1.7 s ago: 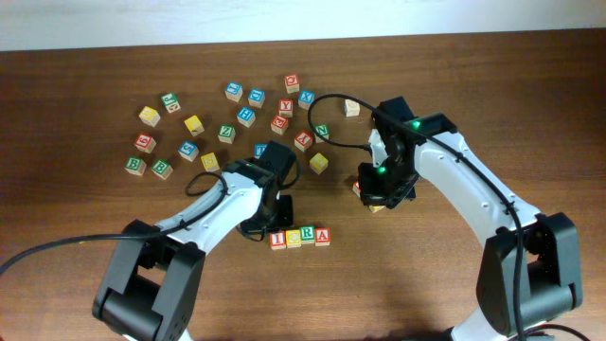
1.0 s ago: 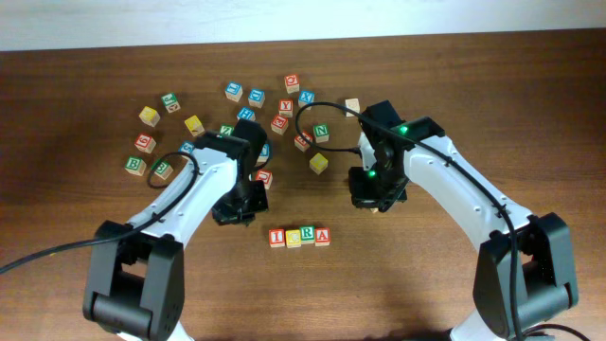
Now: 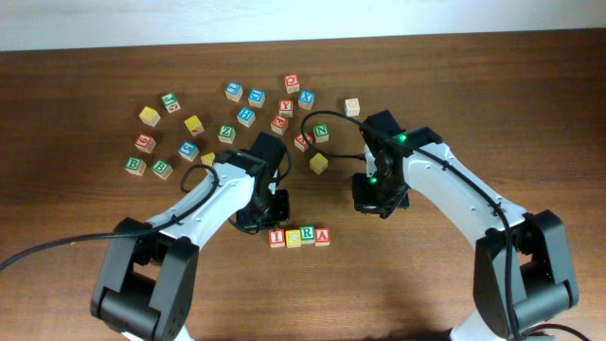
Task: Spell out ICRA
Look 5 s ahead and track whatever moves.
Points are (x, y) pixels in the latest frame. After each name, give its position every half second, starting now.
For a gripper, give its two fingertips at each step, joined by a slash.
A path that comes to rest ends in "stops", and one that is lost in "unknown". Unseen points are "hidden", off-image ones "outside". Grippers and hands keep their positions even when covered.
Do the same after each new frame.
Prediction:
robot's left gripper: (275, 226)/(275, 226) (276, 228)/(276, 228) (277, 230)/(277, 230) (280, 231)/(280, 231) (282, 228)/(282, 228) (281, 231)/(281, 231) (281, 226)/(281, 226) (286, 230)/(286, 230) (249, 219)/(249, 219) (259, 252)/(259, 252) (270, 250)/(270, 250)
robot's right gripper: (363, 211)/(363, 211) (363, 211)/(363, 211) (362, 211)/(363, 211) (362, 211)/(363, 211) (362, 211)/(363, 211) (362, 211)/(363, 211) (362, 211)/(363, 211) (362, 210)/(363, 211) (364, 217)/(365, 217) (354, 226)/(354, 226) (337, 232)/(338, 232)

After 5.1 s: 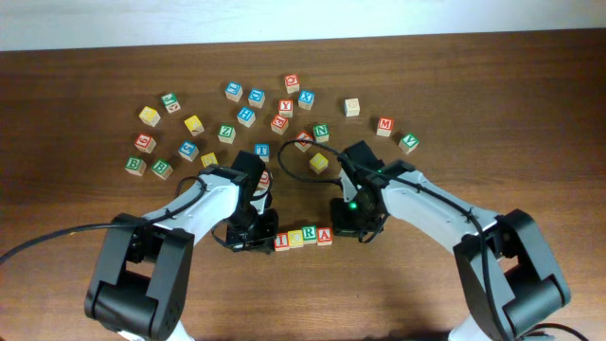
robot's left gripper: (270, 250)/(270, 250) (270, 246)/(270, 246) (234, 237)/(234, 237) (208, 240)/(208, 240) stops
robot's right gripper: (336, 233)/(336, 233) (334, 239)/(334, 239) (316, 193)/(316, 193) (306, 219)/(307, 219) (304, 222)/(304, 222) (302, 225)/(302, 225) (301, 224)/(301, 224) (352, 217)/(352, 217) (375, 240)/(375, 240) (335, 267)/(335, 267) (325, 256)/(325, 256)

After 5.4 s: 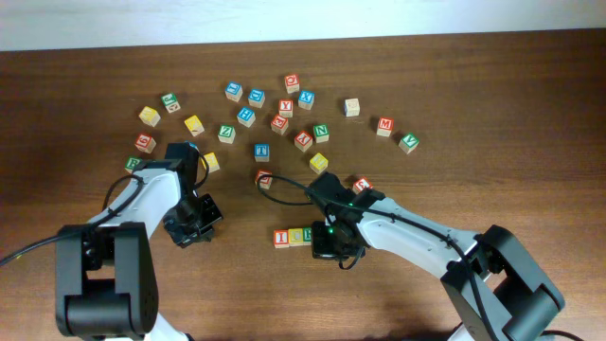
robot's left gripper: (208, 239)/(208, 239) (208, 239)/(208, 239) (208, 239)/(208, 239) (208, 239)/(208, 239) (209, 239)/(209, 239) (255, 249)/(255, 249) (278, 257)/(278, 257) (274, 257)/(274, 257) (275, 260)/(275, 260) (278, 205)/(278, 205) (279, 212)/(279, 212)
robot's right gripper: (324, 254)/(324, 254) (322, 257)/(322, 257) (349, 243)/(349, 243) (338, 241)/(338, 242) (334, 243)/(334, 243) (343, 244)/(343, 244) (350, 242)/(350, 242) stops

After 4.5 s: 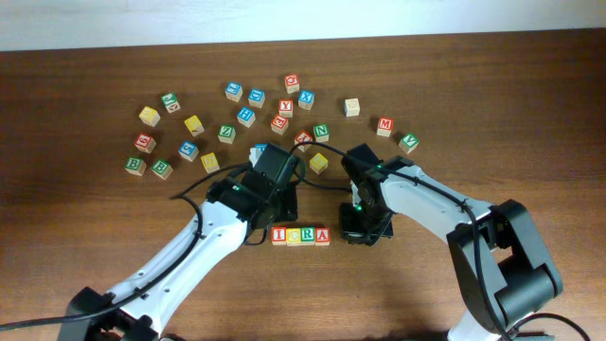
robot's left gripper: (278, 205)/(278, 205) (279, 212)/(279, 212) (279, 214)/(279, 214) (279, 224)/(279, 224) (278, 226)/(278, 226) (249, 235)/(249, 235) (266, 250)/(266, 250) (269, 244)/(269, 244) (269, 239)/(269, 239) (262, 249)/(262, 249) (277, 259)/(277, 259)
robot's right gripper: (350, 242)/(350, 242) (353, 240)/(353, 240) (366, 236)/(367, 236) (367, 237)/(367, 237) (367, 237)/(367, 237) (365, 235)/(365, 235) (351, 234)/(351, 234) (348, 237)/(348, 237) (332, 240)/(333, 240) stops

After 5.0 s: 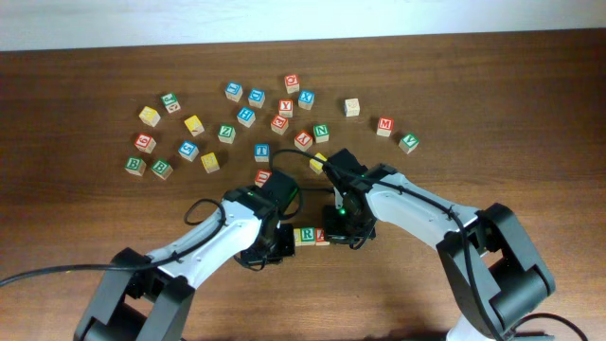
robot's left gripper: (277, 259)/(277, 259) (279, 256)/(279, 256) (278, 255)/(278, 255) (267, 244)/(267, 244) (254, 239)/(254, 239) (262, 243)/(262, 243) (265, 241)/(265, 241) (265, 241)/(265, 241) (257, 246)/(257, 246) (210, 214)/(236, 209) (195, 216)/(245, 207)
robot's right gripper: (332, 241)/(332, 241) (332, 241)/(332, 241) (332, 241)/(332, 241) (333, 242)/(333, 242) (332, 241)/(332, 241) (331, 241)/(332, 241) (329, 240)/(329, 240) (329, 242)/(329, 242) (344, 242)/(344, 242) (406, 232)/(424, 233) (408, 237)/(455, 239)

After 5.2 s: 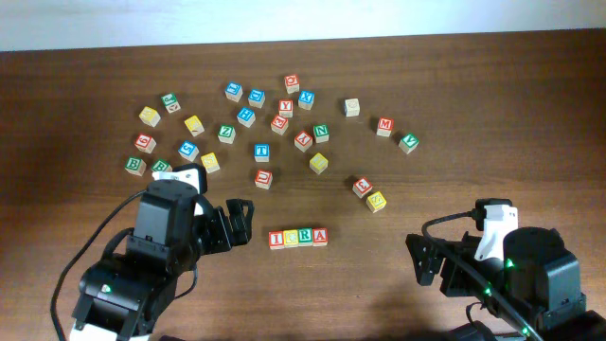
robot's left gripper: (195, 216)/(245, 207) (195, 216)/(246, 207) (195, 216)/(245, 207) (195, 216)/(245, 207) (195, 216)/(245, 207) (195, 216)/(245, 207) (195, 216)/(245, 207) (195, 216)/(245, 207) (194, 216)/(244, 206) (181, 225)/(232, 219) (179, 206)/(229, 216)
robot's right gripper: (408, 237)/(455, 239) (426, 228)/(473, 227) (414, 219)/(460, 205) (413, 209)/(462, 194) (420, 208)/(469, 200) stops

